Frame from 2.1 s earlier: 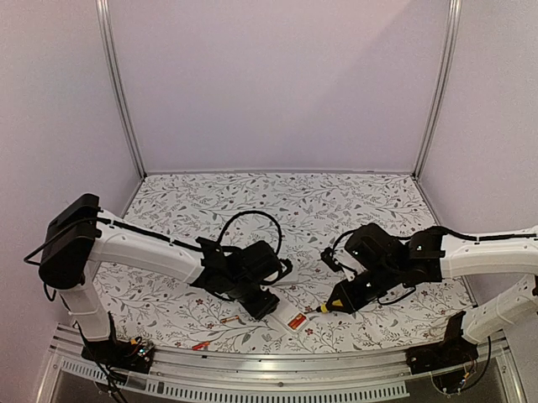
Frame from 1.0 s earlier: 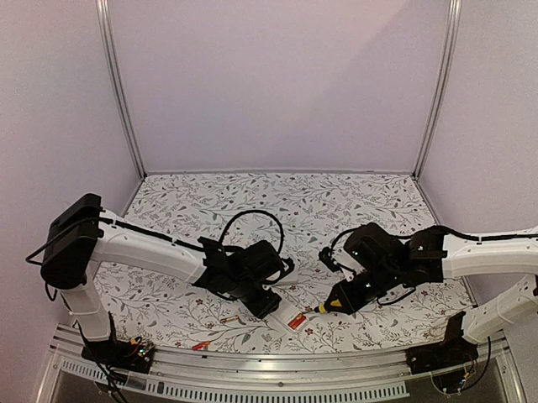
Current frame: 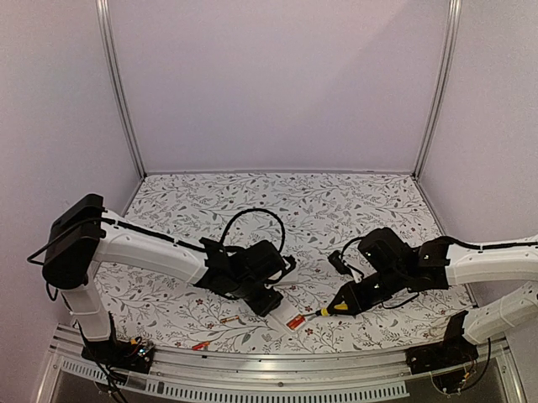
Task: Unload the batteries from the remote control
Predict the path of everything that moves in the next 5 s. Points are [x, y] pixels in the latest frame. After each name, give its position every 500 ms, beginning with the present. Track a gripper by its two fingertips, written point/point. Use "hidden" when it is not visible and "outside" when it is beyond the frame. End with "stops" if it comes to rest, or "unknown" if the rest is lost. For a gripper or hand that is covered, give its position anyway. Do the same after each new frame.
yellow and black screwdriver: [329, 311] [322, 315] [323, 310] [326, 301] [327, 292] [328, 284] [332, 286] [336, 296] [321, 313] [312, 316] [316, 312]
red and orange battery: [295, 320] [288, 324] [287, 325] [287, 325] [287, 325] [286, 325] [282, 325] [280, 324] [278, 323] [274, 321] [270, 319]
red and orange battery: [298, 323] [289, 327] [288, 328] [288, 328] [288, 328] [287, 328] [282, 328] [280, 328] [277, 327] [272, 325] [268, 323]
robot's left gripper: [263, 293]/[278, 307] [267, 296]/[280, 308] [266, 298]/[280, 312] [249, 292]/[268, 308] [263, 275]/[282, 287] [255, 298]/[280, 297] [272, 292]/[299, 292] [275, 291]/[300, 295] [276, 289]/[295, 291] [276, 284]/[291, 284] [265, 286]/[295, 288]
robot's right gripper: [328, 312]/[332, 311] [322, 317]/[325, 317] [322, 315]/[325, 315] [329, 303]/[333, 302] [332, 289]/[336, 289] [326, 287]/[330, 287] [335, 285]/[339, 285] [339, 298]/[343, 298] [324, 316]/[328, 316] [309, 315]/[314, 316] [318, 311]/[323, 312]

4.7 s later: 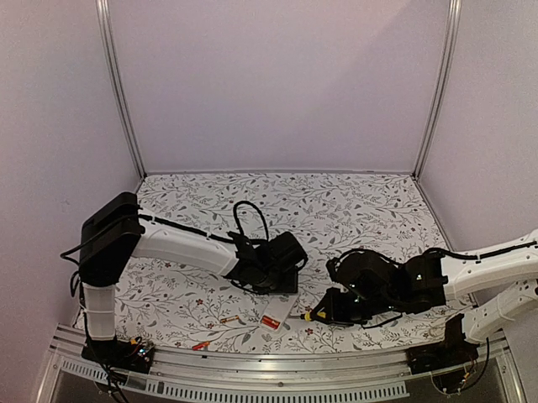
white remote with open battery compartment: [281, 307] [281, 307] hidden [283, 306] [293, 308] [299, 311] [299, 313] [298, 315] [298, 315] [297, 314] [294, 308]
yellow and black screwdriver: [311, 316] [321, 309] [326, 297] [325, 296] [321, 285] [313, 297] [308, 303] [302, 310] [303, 312] [302, 312] [306, 306]
red and orange battery: [271, 320] [269, 318] hidden hidden [277, 314] [281, 314] [280, 316] [280, 319] [278, 319] stops
red and orange battery: [269, 324] [267, 322] hidden hidden [273, 316] [277, 314] [277, 317] [277, 320] [275, 319] [274, 319] hidden
robot's left gripper: [274, 283]/[294, 283] [261, 293]/[292, 297] [257, 316]/[288, 327] [258, 320]/[275, 331] [263, 311]/[274, 327] [272, 306]/[278, 324] [273, 311]/[279, 329] [272, 313]/[278, 330] [272, 313]/[277, 330] [268, 313]/[274, 330] [270, 310]/[278, 326]
robot's right gripper: [312, 316]/[317, 317] [322, 309]/[327, 310] [327, 298]/[332, 298] [326, 295]/[331, 295] [323, 283]/[328, 283] [314, 298]/[318, 297] [308, 310]/[312, 310] [302, 310]/[307, 310] [302, 315]/[307, 315] [304, 315]/[307, 317] [303, 302]/[306, 304]

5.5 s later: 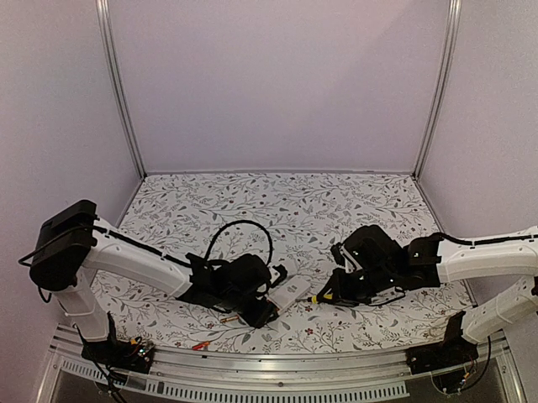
white remote with open battery compartment: [287, 296] [283, 300] [278, 304] stops
yellow and black screwdriver: [319, 298] [314, 295] [309, 291] [309, 295] [312, 303] [313, 306] [312, 306] [310, 308] [313, 309] [314, 309] [306, 311]
red and orange battery: [276, 309] [280, 312] [285, 315] [287, 316] [287, 316] [287, 316] [287, 316] [287, 316] [286, 316] [284, 317] [278, 320]
robot's left gripper: [261, 304]/[275, 316] [269, 314]/[287, 326] [282, 314]/[298, 326] [258, 282]/[278, 295] [253, 286]/[272, 302] [255, 286]/[273, 303] [257, 286]/[274, 303] [257, 286]/[274, 302] [259, 286]/[274, 300] [259, 286]/[274, 298] [266, 293]/[281, 307]
robot's right gripper: [318, 299]/[323, 300] [323, 299]/[328, 300] [303, 293]/[308, 294] [312, 302]/[317, 301] [316, 305]/[321, 304] [315, 307]/[321, 305] [314, 307]/[319, 306] [313, 309]/[318, 307] [313, 312]/[318, 311] [315, 312]/[320, 312] [307, 313]/[311, 314]

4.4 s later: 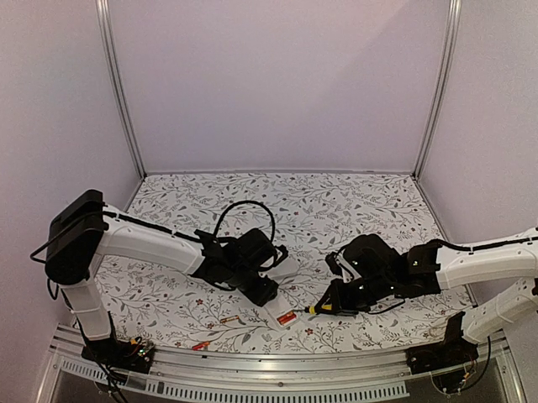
yellow and black screwdriver: [315, 309] [308, 311] [305, 313] [308, 317] [303, 319] [302, 318] [304, 312] [304, 311] [299, 318] [293, 322] [300, 316]
red and orange battery: [286, 317] [279, 320] [275, 322] [275, 322] [275, 322] [275, 322] [275, 322] [275, 322] [271, 324] [257, 323] [246, 319]
red and orange battery: [288, 320] [280, 323] stops
robot's left gripper: [259, 286]/[275, 299] [265, 293]/[280, 306] [267, 294]/[281, 307] [267, 294]/[281, 307] [267, 294]/[282, 307] [267, 294]/[282, 307] [266, 294]/[282, 307] [267, 294]/[282, 307] [267, 294]/[282, 307] [267, 293]/[282, 307] [266, 292]/[286, 308]
robot's right gripper: [316, 312]/[320, 312] [309, 315]/[313, 316] [309, 313]/[313, 314] [309, 320]/[314, 321] [305, 319]/[310, 319] [304, 316]/[309, 317] [311, 310]/[316, 310] [305, 313]/[310, 313] [302, 320]/[307, 320] [292, 324]/[297, 323] [302, 316]/[307, 315]

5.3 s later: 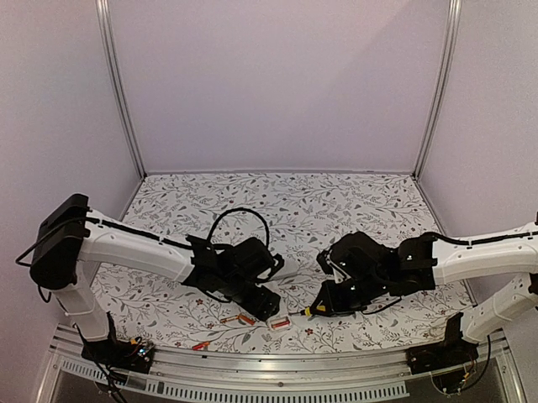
yellow and black screwdriver: [310, 311] [302, 317] [305, 308] [304, 307] [303, 305] [297, 306] [294, 304] [296, 300] [293, 301] stops
red and orange battery: [281, 324] [269, 319] [267, 317] hidden hidden hidden hidden hidden hidden hidden hidden
robot's left gripper: [254, 295]/[277, 310] [248, 306]/[272, 313] [257, 298]/[278, 309] [258, 307]/[276, 324] [262, 306]/[276, 322] stops
robot's right gripper: [312, 311]/[317, 311] [302, 318]/[307, 318] [306, 307]/[311, 307] [309, 295]/[313, 295] [305, 304]/[309, 304] [299, 303]/[302, 303] [292, 305]/[294, 305] [298, 296]/[302, 296] [294, 301]/[298, 301] [290, 306]/[293, 306] [292, 307]/[295, 308]

